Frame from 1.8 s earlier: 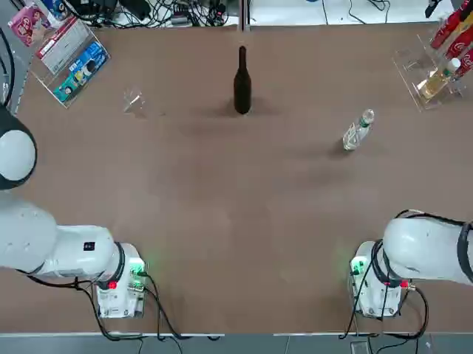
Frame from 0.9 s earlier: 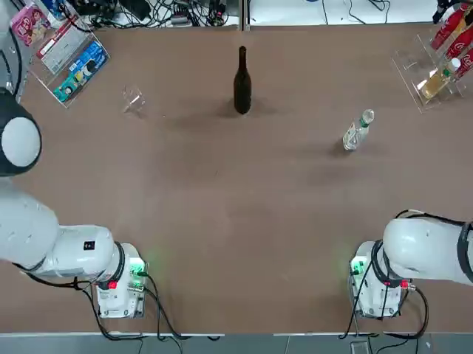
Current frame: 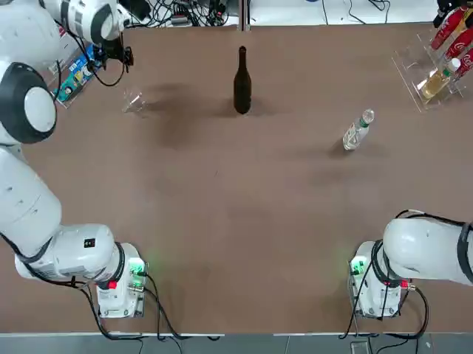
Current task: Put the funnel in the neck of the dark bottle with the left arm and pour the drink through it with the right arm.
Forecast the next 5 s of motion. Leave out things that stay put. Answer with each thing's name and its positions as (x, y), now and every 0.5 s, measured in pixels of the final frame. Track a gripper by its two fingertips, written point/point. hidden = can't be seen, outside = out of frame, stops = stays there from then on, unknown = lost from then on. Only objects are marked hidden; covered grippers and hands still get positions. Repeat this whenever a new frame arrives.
clear funnel: (134, 102) (134, 102) (134, 102) (137, 78) (140, 54) (165, 39) (195, 26) (225, 13) (234, 16) (237, 22) (239, 28)
left gripper: (128, 72)/(104, 70) (132, 84)/(111, 83) (132, 90)/(118, 88) (134, 73)/(123, 72) (137, 55)/(128, 56) (160, 42)/(153, 41) (187, 30)/(183, 25) (215, 17)/(213, 9) (223, 20)/(222, 10) (226, 26)/(226, 16) (228, 32)/(229, 21)
right gripper: (435, 27)/(434, 19) (438, 27)/(436, 20) (443, 29)/(441, 21) (448, 46)/(450, 34) (454, 64)/(458, 46) (437, 85)/(438, 65) (413, 107)/(411, 85) (390, 129)/(385, 105) (379, 137)/(375, 110) (372, 141)/(370, 112) (366, 144)/(365, 113)

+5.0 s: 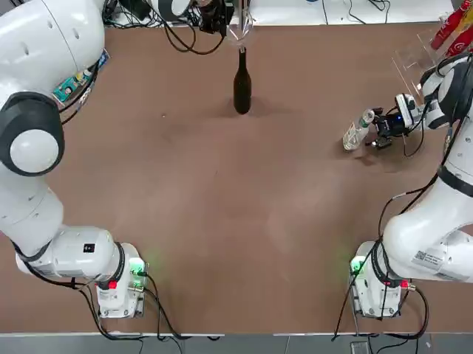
clear drink bottle with green neck label: (358, 131) (358, 131) (358, 131) (358, 131) (357, 130) (357, 129) (357, 128) (364, 115) (372, 92) (377, 66) (372, 39)
left gripper: (228, 32)/(229, 21) (227, 34)/(228, 24) (217, 39)/(231, 28) (207, 32)/(230, 18) (189, 38)/(208, 32) (178, 48)/(191, 50) (187, 56)/(193, 56) (204, 61)/(208, 53) (221, 60)/(226, 45) (234, 55)/(238, 35) (240, 56)/(245, 32)
right gripper: (366, 144)/(365, 113) (363, 145)/(362, 115) (361, 145)/(359, 116) (357, 143)/(353, 119) (355, 141)/(352, 122) (353, 140)/(352, 124) (354, 138)/(352, 123) (359, 125)/(358, 110) (367, 104)/(367, 88) (372, 79)/(372, 63) (367, 51)/(368, 37)

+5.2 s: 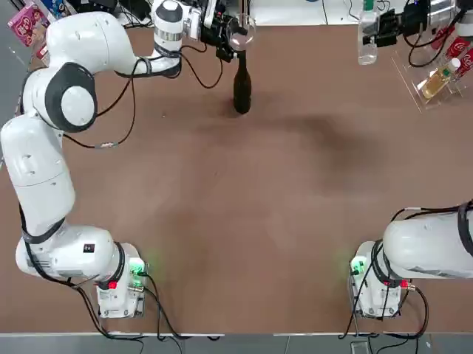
clear drink bottle with green neck label: (368, 29) (351, 21) (333, 18) (311, 33) (294, 45) (281, 51) (270, 51) (259, 51) (252, 56) (246, 62) (241, 66)
left gripper: (242, 57)/(247, 32) (246, 59)/(250, 36) (249, 58)/(252, 38) (249, 56)/(251, 40) stops
right gripper: (363, 41)/(364, 27) (344, 30)/(345, 18) (324, 25)/(326, 14) (303, 39)/(306, 26) (286, 52)/(291, 38) (272, 58)/(279, 44) (260, 55)/(273, 47) (248, 52)/(267, 50) (241, 55)/(261, 56) (234, 60)/(256, 63) (230, 62)/(252, 67)

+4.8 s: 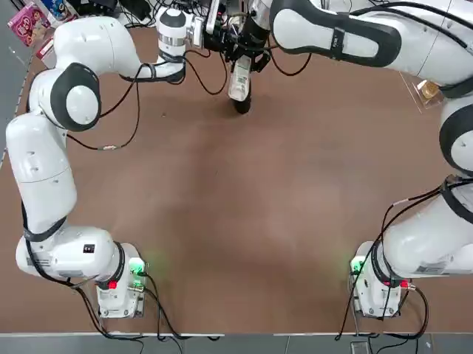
clear drink bottle with green neck label: (242, 66) (240, 66) (239, 65) (239, 64) (252, 55) (267, 44) (283, 33) (316, 17) (353, 10) (380, 23) (390, 44)
left gripper: (250, 54)/(251, 43) (250, 54)/(251, 43) (250, 54)/(251, 43) (250, 54)/(251, 43) (244, 54)/(245, 38) (237, 54)/(239, 33) (230, 55)/(233, 28) (199, 49)/(203, 23) (177, 45)/(183, 21) outside outside
right gripper: (231, 63)/(252, 67) (229, 62)/(251, 66) (228, 61)/(251, 65) (228, 60)/(251, 64) (241, 52)/(262, 55) (256, 43)/(277, 42) (271, 34)/(292, 30) (305, 17)/(324, 12) (344, 12)/(356, 3) (374, 31)/(376, 17) (385, 58)/(385, 43)

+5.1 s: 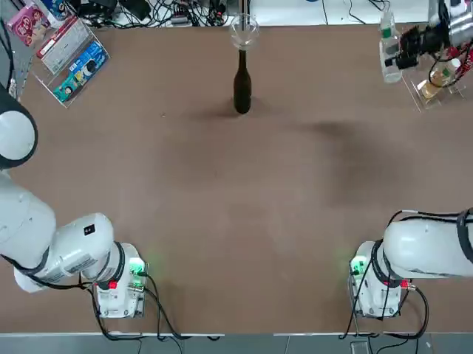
clear drink bottle with green neck label: (390, 48) (376, 80) (364, 110) (355, 124) (354, 125) (352, 127) (352, 128) (352, 127) (353, 129) stops
right gripper: (385, 63)/(386, 48) (370, 93)/(370, 77) (358, 121)/(358, 106) (350, 134)/(350, 119) (349, 135)/(349, 120) (348, 136)/(348, 120) (347, 137)/(347, 121) (347, 138)/(347, 120) (348, 140)/(347, 119) (348, 142)/(347, 119) (354, 143)/(354, 121)

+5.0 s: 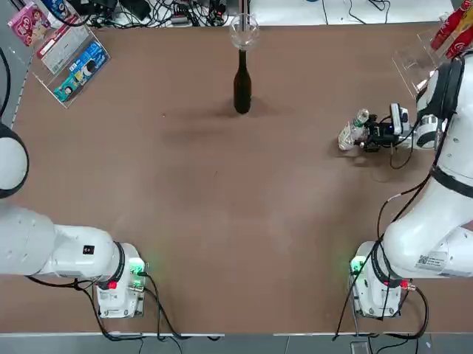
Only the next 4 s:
right gripper: (354, 143)/(354, 121) (361, 145)/(361, 123) (383, 125)/(380, 105) (410, 94)/(407, 78) (433, 50)/(431, 41) (437, 18)/(435, 12) (435, 13)/(433, 6) (430, 22)/(428, 16) (426, 26)/(424, 20)

